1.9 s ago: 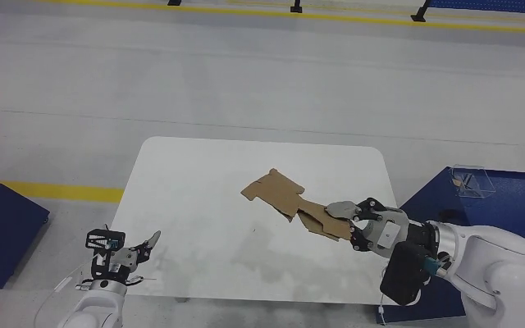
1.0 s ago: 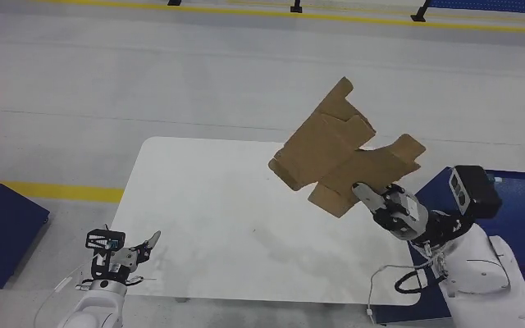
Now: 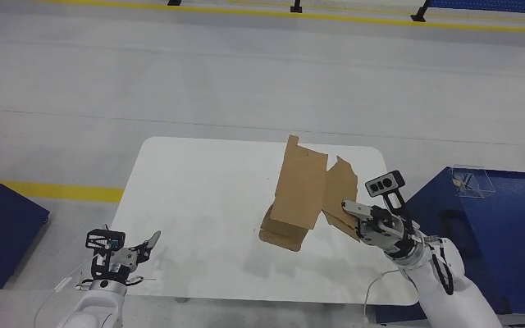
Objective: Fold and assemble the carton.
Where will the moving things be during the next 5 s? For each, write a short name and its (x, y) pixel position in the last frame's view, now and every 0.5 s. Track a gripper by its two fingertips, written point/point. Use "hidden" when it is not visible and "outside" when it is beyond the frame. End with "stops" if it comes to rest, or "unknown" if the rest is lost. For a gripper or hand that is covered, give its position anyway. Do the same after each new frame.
brown cardboard carton: (308, 194) (303, 182) (330, 163) (363, 182) (306, 236) (293, 242) (290, 234) (266, 254) (255, 270) (250, 270) (250, 251)
robot's left gripper: (107, 226)/(161, 233) (107, 226)/(161, 233) (107, 226)/(161, 233) (107, 226)/(161, 233) (107, 226)/(161, 233) (107, 226)/(161, 233) (162, 233)/(193, 230) (218, 261)/(210, 242) (236, 276)/(236, 267) (242, 274)/(242, 274) (227, 235)/(227, 235)
robot's right gripper: (340, 205)/(339, 206) (335, 188)/(335, 188) (338, 181)/(338, 181) (396, 185)/(395, 186) (329, 258)/(328, 258) (318, 257)/(317, 257) (310, 239)/(310, 239) (286, 260)/(286, 260) (275, 277)/(275, 278) (278, 278)/(270, 280) (301, 259)/(273, 267)

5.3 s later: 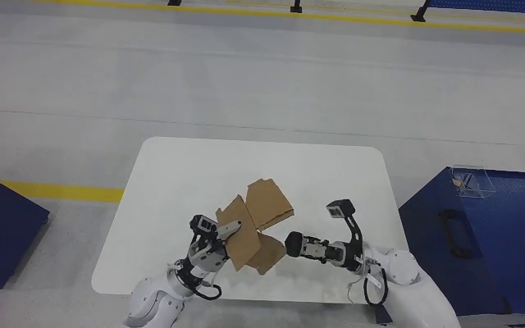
brown cardboard carton: (255, 226) (272, 230) (274, 229) (283, 229) (286, 233) (282, 240) (279, 255) (280, 272) (281, 285) (280, 283) (285, 272)
robot's left gripper: (242, 222)/(241, 222) (264, 222)/(263, 221) (262, 222)/(260, 220) (250, 227)/(214, 200) (246, 227)/(207, 200) (246, 225)/(208, 197) (253, 212)/(217, 186) (276, 239)/(269, 206) (278, 249)/(266, 214) (283, 249)/(268, 217) (270, 245)/(270, 229)
robot's right gripper: (307, 249)/(285, 244) (300, 267)/(277, 250) (274, 251)/(271, 250) (289, 243)/(288, 243) (289, 242)/(289, 242) (283, 252)/(283, 252) (288, 280)/(288, 280) (288, 296)/(288, 296) (293, 294)/(292, 294) (294, 281)/(294, 281) (298, 275)/(298, 274)

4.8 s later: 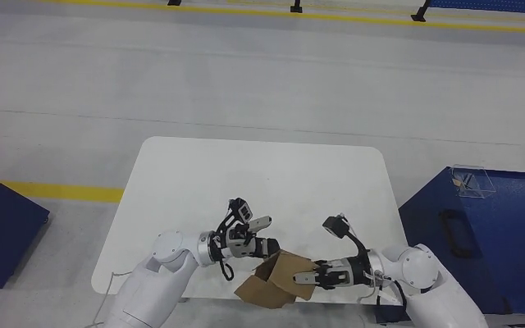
brown cardboard carton: (279, 280) (294, 260) (293, 260) (289, 263) (285, 268) (284, 270) (281, 267) (283, 257) (284, 242) (281, 212) (283, 210)
robot's left gripper: (282, 249)/(268, 217) (244, 239)/(266, 242) (233, 229)/(263, 238) (232, 238)/(266, 251) (236, 245)/(272, 260) (252, 252)/(269, 260) (259, 256)/(260, 257) (262, 252)/(262, 252) (276, 235)/(276, 235) (276, 227)/(276, 227) (284, 227)/(284, 226)
robot's right gripper: (292, 280)/(292, 280) (304, 271)/(304, 271) (303, 271)/(303, 270) (298, 279)/(298, 279) (296, 282)/(296, 281) (295, 283)/(295, 283) (296, 282)/(295, 276) (322, 270)/(313, 251) (321, 254)/(323, 235) (335, 232)/(336, 218) (319, 221)/(337, 211)

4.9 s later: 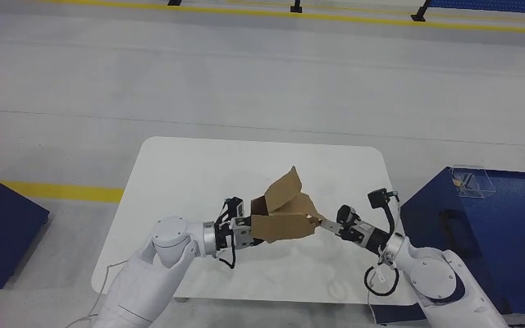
brown cardboard carton: (284, 211) (282, 207) (283, 210) (280, 208) (280, 208) (284, 212) (290, 219) (296, 229) (302, 240) stops
robot's left gripper: (282, 226)/(282, 225) (282, 225)/(282, 224) (283, 229)/(283, 228) (283, 227)/(283, 226) (278, 223)/(278, 222) (285, 228)/(285, 228) (288, 231)/(288, 230) (294, 238)/(294, 238) (299, 250)/(299, 250) (295, 243)/(295, 243) (295, 242)/(295, 243)
robot's right gripper: (320, 223)/(338, 213) (318, 213)/(338, 207) (309, 215)/(329, 211) (295, 230)/(317, 221) (310, 225)/(327, 216) (305, 231)/(323, 220) (321, 220)/(337, 213) (315, 221)/(332, 213) (310, 217)/(327, 211) (328, 208)/(342, 202) (311, 231)/(326, 218)

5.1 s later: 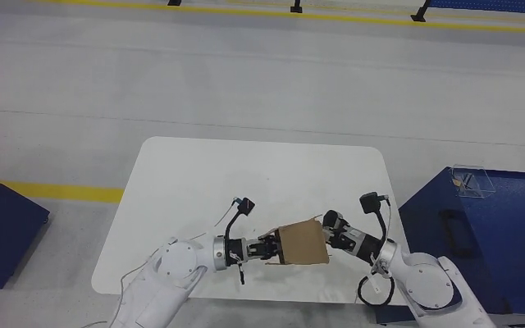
brown cardboard carton: (299, 243) (294, 235) (299, 239) (300, 239) (300, 237) (300, 237) (300, 240) (298, 238) (296, 232) (295, 226) (294, 224)
robot's left gripper: (295, 243)/(295, 243) (292, 240)/(292, 239) (298, 249)/(298, 249) (297, 243)/(297, 243) (298, 243)/(298, 243) (296, 242)/(296, 242) (295, 240)/(295, 239) (295, 239)/(295, 238) (294, 238)/(294, 238) (294, 235)/(294, 235) (289, 228)/(289, 228)
robot's right gripper: (309, 231)/(324, 218) (317, 221)/(331, 212) (316, 210)/(337, 202) (315, 223)/(336, 210) (308, 226)/(329, 212) (324, 208)/(348, 199) (310, 217)/(338, 205) (317, 214)/(344, 204) (316, 216)/(339, 206) (309, 228)/(330, 213) (330, 223)/(349, 210)

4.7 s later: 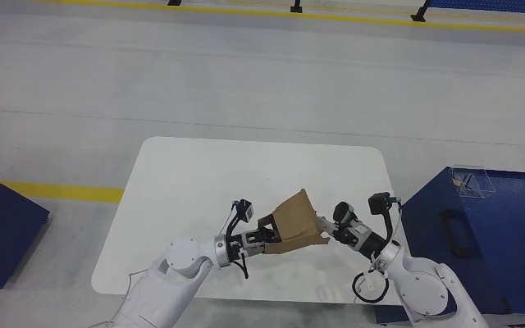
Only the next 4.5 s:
robot's right gripper: (314, 221)/(336, 208) (324, 233)/(347, 218) (309, 232)/(332, 217) (306, 230)/(329, 215) (319, 206)/(349, 194) (306, 212)/(339, 196) (304, 213)/(337, 198) (297, 217)/(331, 200) (295, 220)/(328, 202) (327, 201)/(355, 195)

